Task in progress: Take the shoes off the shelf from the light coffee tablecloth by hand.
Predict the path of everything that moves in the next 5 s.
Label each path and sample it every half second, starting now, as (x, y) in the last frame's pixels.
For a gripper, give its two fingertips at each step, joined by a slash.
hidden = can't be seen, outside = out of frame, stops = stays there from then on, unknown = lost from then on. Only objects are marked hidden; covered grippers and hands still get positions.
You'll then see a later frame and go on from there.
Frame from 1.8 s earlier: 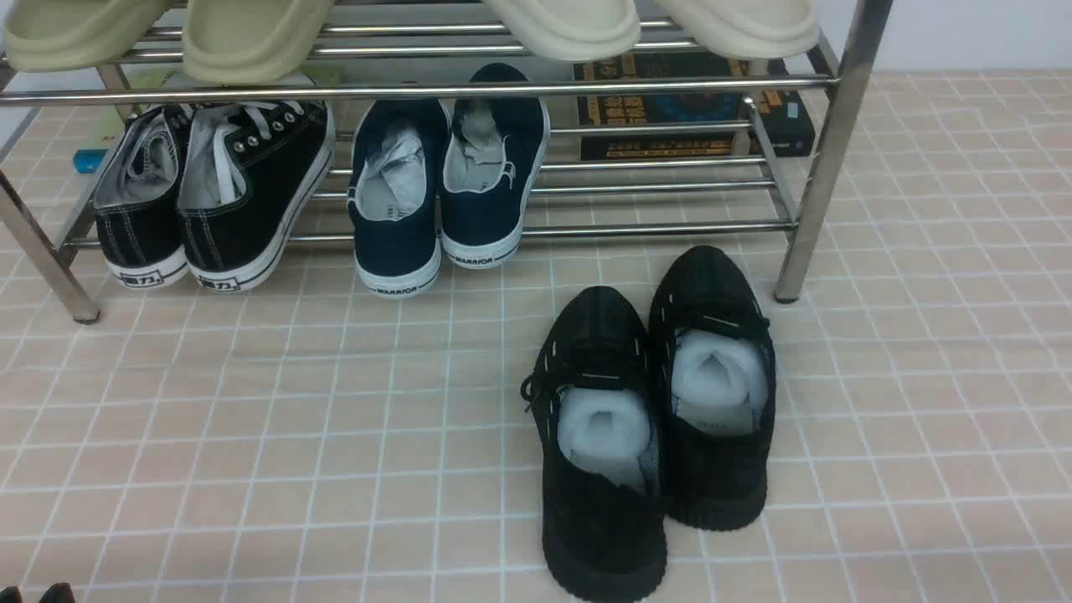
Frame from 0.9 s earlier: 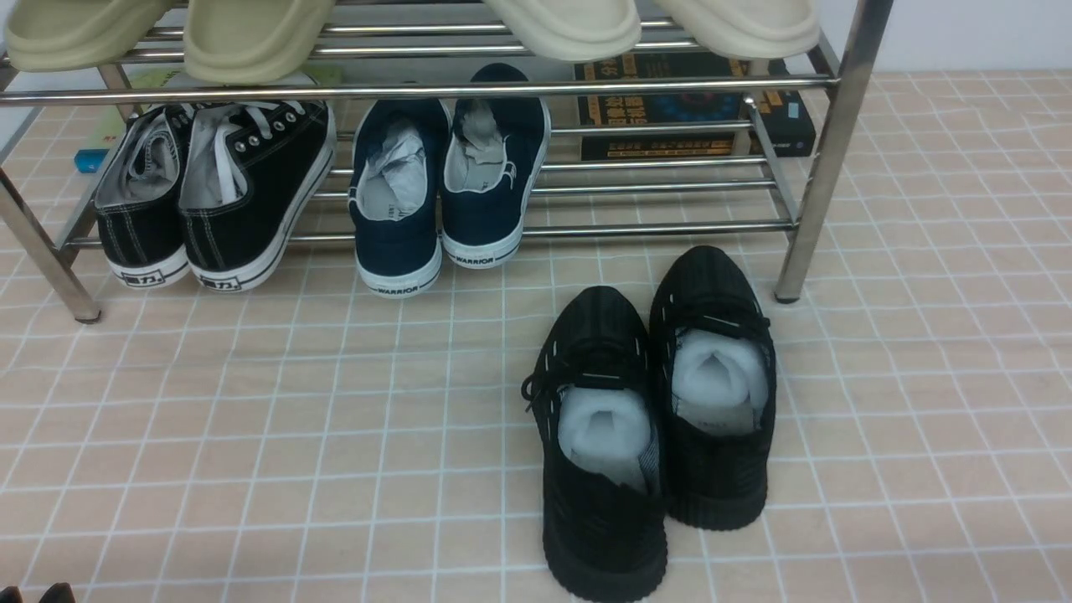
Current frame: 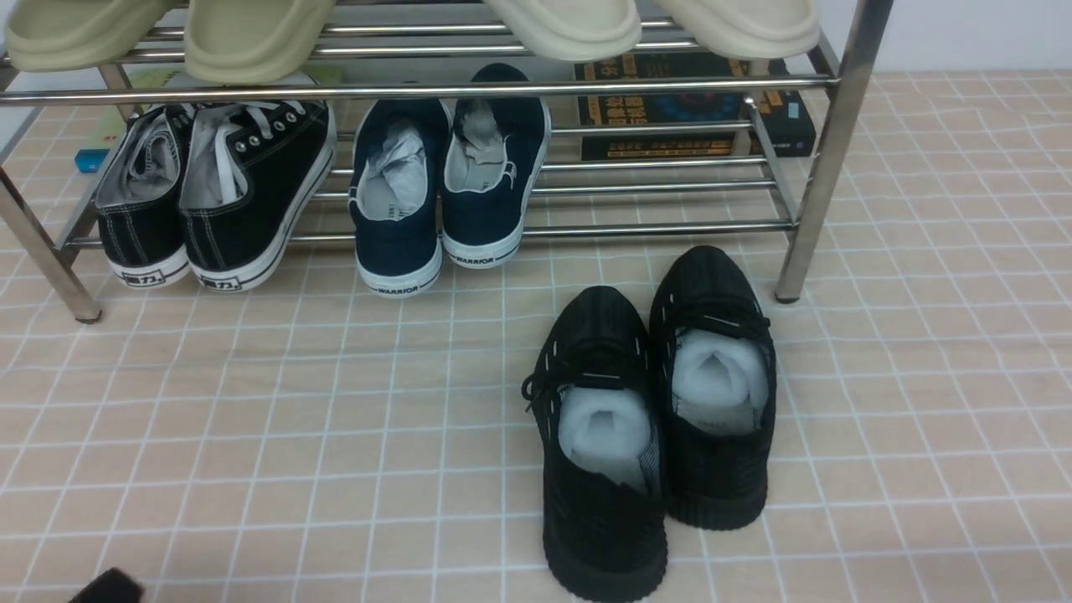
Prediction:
robot's left gripper: outside/(118, 598) (151, 580)/(136, 549) outside (177, 399)/(177, 399) outside (35, 206)/(38, 205) (47, 218)/(95, 190) (69, 234)/(123, 200) (106, 241)/(136, 218) (102, 235)/(134, 208) (76, 261)/(125, 218)

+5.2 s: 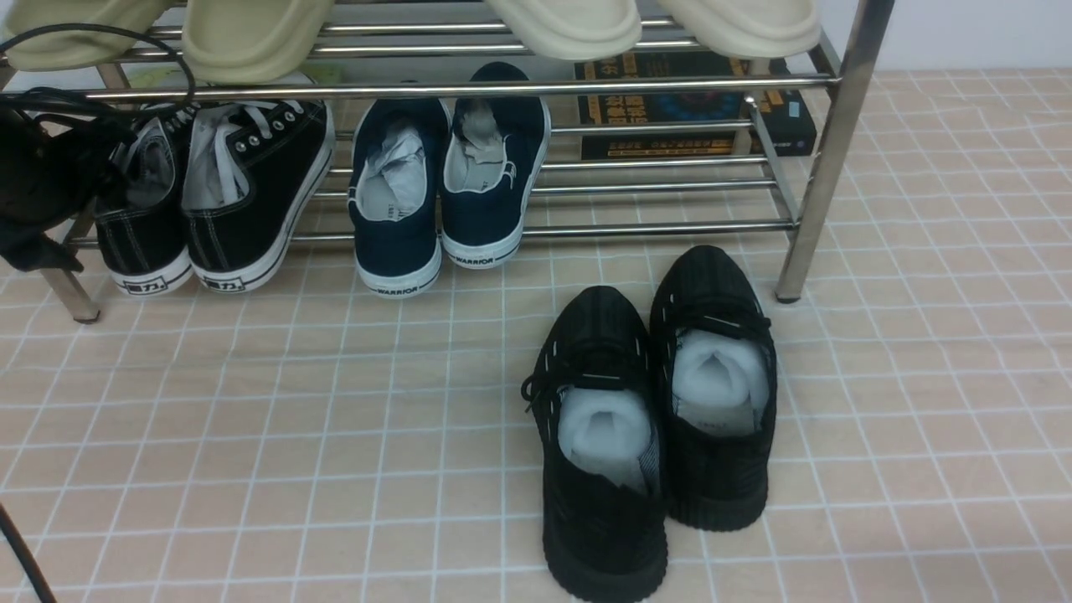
black canvas sneaker with white laces: (151, 194) (132, 206) (64, 204) (60, 410) (57, 425) (67, 430) (70, 435) (77, 451) stops
robot's left gripper: (79, 261)/(125, 221) (81, 259)/(83, 257) outside outside outside outside outside outside outside (85, 302)/(103, 290) (118, 218)/(169, 171)

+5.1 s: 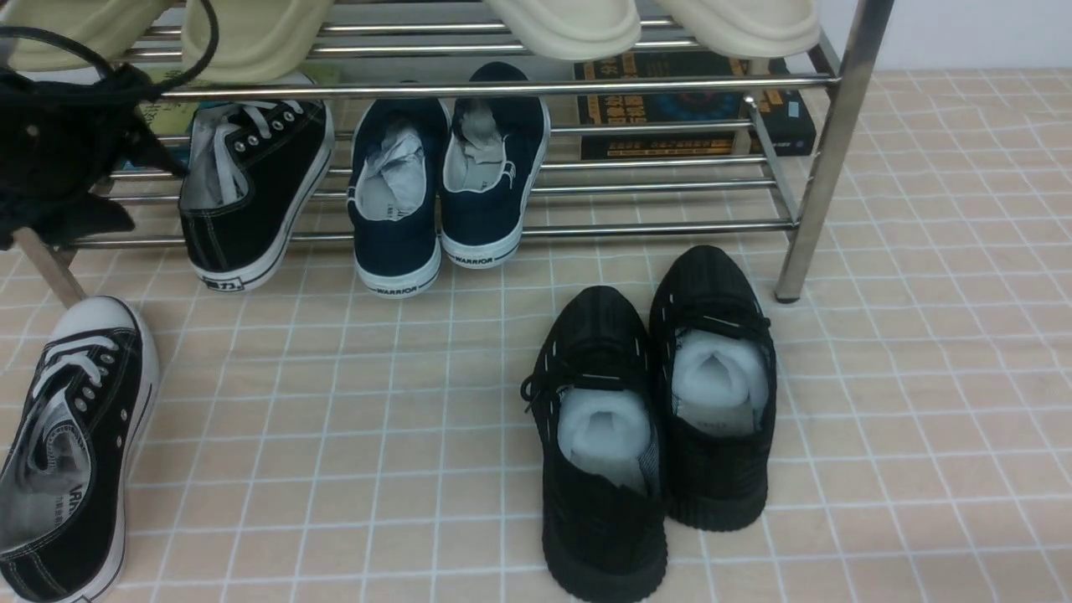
black canvas sneaker with white laces: (253, 183) (256, 183) (218, 183) (161, 315) (172, 341) (183, 367) (194, 394) (202, 405) (210, 416) stops
robot's left gripper: (137, 217)/(185, 169) (199, 250)/(224, 225) (187, 237)/(189, 236) (70, 377)/(73, 375) (102, 477)/(105, 475) (102, 447)/(107, 444) (115, 475)/(127, 466) (69, 389)/(114, 364) outside (226, 598)/(226, 598) (210, 595)/(213, 597)

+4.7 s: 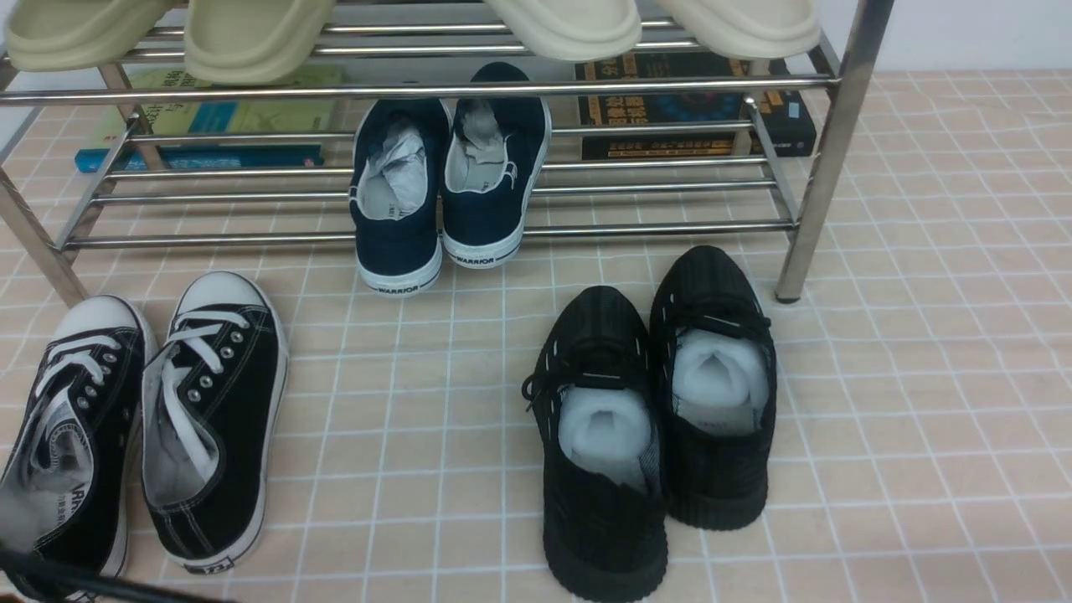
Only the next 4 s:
robot's left gripper: outside (197, 599)/(201, 601) (123, 499)/(130, 501) (14, 581)/(24, 580) (54, 591)/(66, 590) outside stops

